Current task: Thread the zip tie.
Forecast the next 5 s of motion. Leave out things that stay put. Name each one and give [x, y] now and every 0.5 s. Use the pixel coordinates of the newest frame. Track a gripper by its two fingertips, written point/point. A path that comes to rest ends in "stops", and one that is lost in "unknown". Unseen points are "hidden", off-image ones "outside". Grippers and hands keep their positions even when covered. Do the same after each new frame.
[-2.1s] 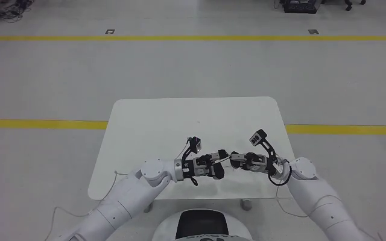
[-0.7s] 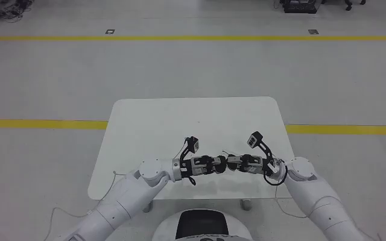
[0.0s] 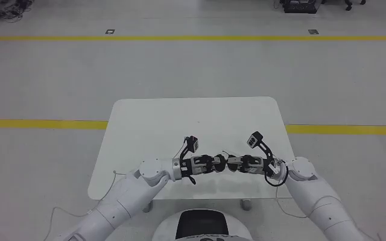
black zip tie: [220, 163] [220, 163] [220, 163] [217, 161] [211, 157] [197, 152] [198, 153] [198, 152] [201, 155] stops
robot's left gripper: [225, 161]/[226, 160] [226, 161]/[226, 160] [226, 161]/[226, 161] [224, 159]/[224, 159] [217, 152]/[217, 151] [201, 149]/[201, 149] [205, 151]/[205, 150] [204, 150]/[204, 150] [208, 154]/[208, 154] stops
robot's right gripper: [226, 161]/[226, 161] [226, 161]/[226, 161] [226, 161]/[226, 161] [230, 157]/[225, 164] [238, 151]/[226, 170] [234, 146]/[238, 155] [230, 141]/[242, 149] [224, 147]/[247, 151] [230, 150]/[257, 142] [230, 157]/[253, 142] [232, 163]/[248, 140]

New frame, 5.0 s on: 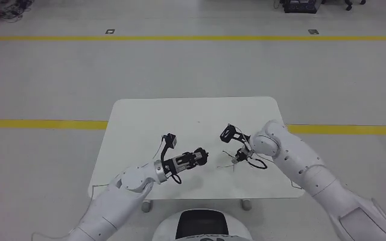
robot's right gripper: [232, 163]/[248, 140] [229, 167]/[243, 143] [229, 170]/[240, 144] [227, 170]/[235, 144] [227, 165]/[230, 154] [225, 168]/[228, 160] [224, 169]/[227, 161] [224, 172]/[227, 165] [225, 174]/[228, 166] [226, 168]/[226, 168] [224, 169]/[226, 164]

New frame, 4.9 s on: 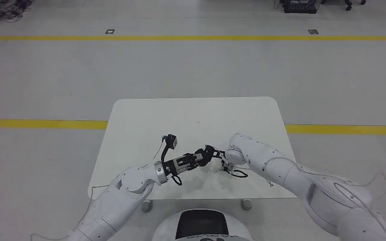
robot's right gripper: [225, 167]/[226, 166] [224, 171]/[226, 163] [223, 173]/[226, 166] [223, 176]/[226, 168] [222, 175]/[225, 168] [224, 171]/[224, 170] [224, 168]/[224, 168] [227, 169]/[227, 168] [224, 176]/[228, 163] stops

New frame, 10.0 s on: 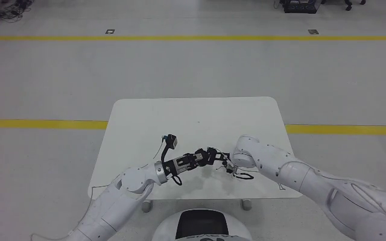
black zip tie: hidden [201, 157] [201, 157] [201, 157] [201, 157] [201, 156] [201, 156] [206, 157] [207, 157] stops
brown zip tie: [223, 166] [224, 163] [225, 159] [226, 158] [228, 158] [231, 157] [231, 153] [227, 150] [224, 148] [221, 145] [221, 145]
robot's left gripper: [207, 154]/[207, 154] [207, 154]/[207, 154] [207, 154]/[207, 154] [207, 154]/[207, 154] [207, 154]/[207, 154] [207, 154]/[207, 154] [208, 154]/[208, 154] [211, 154]/[211, 154] [214, 154]/[214, 154] stops
robot's right gripper: [226, 167]/[227, 167] [227, 165]/[227, 165] [227, 160]/[227, 160] [225, 158]/[225, 158] [231, 159]/[231, 159] [231, 159]/[232, 158] [231, 154]/[231, 153] [226, 151]/[227, 151] [226, 147]/[226, 147] [221, 145]/[221, 145] [220, 145]/[220, 145]

